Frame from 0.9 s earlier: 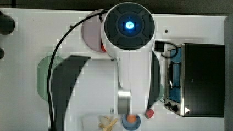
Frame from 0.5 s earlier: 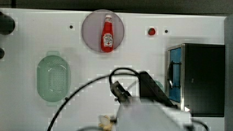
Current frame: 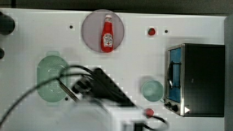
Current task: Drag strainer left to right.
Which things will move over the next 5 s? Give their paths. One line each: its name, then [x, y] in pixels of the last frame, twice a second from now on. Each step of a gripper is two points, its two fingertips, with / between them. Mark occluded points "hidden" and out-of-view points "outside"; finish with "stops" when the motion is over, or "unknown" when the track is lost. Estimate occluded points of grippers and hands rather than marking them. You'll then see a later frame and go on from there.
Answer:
green oval strainer: [54, 79] [54, 79] [54, 79] [54, 79] [54, 78] [55, 77] [64, 74] [76, 74] [89, 75] [108, 75] [121, 78]
gripper: [112, 107]/[91, 85] [64, 97]/[53, 80] [51, 94]/[46, 77] [51, 83]/[49, 67] [67, 89]/[67, 75] [67, 88]/[67, 74] [77, 79]/[78, 65] [90, 79]/[92, 65] [102, 81]/[104, 66] [120, 80]/[122, 66] [132, 84]/[133, 70]

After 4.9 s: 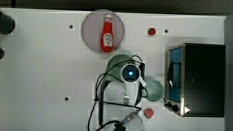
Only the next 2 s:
green oval strainer: [120, 77] [125, 78] [128, 79] stops
gripper: [129, 83]/[130, 69] [137, 85]/[138, 71] [128, 83]/[122, 68] [135, 90]/[121, 70] [149, 100]/[132, 77]

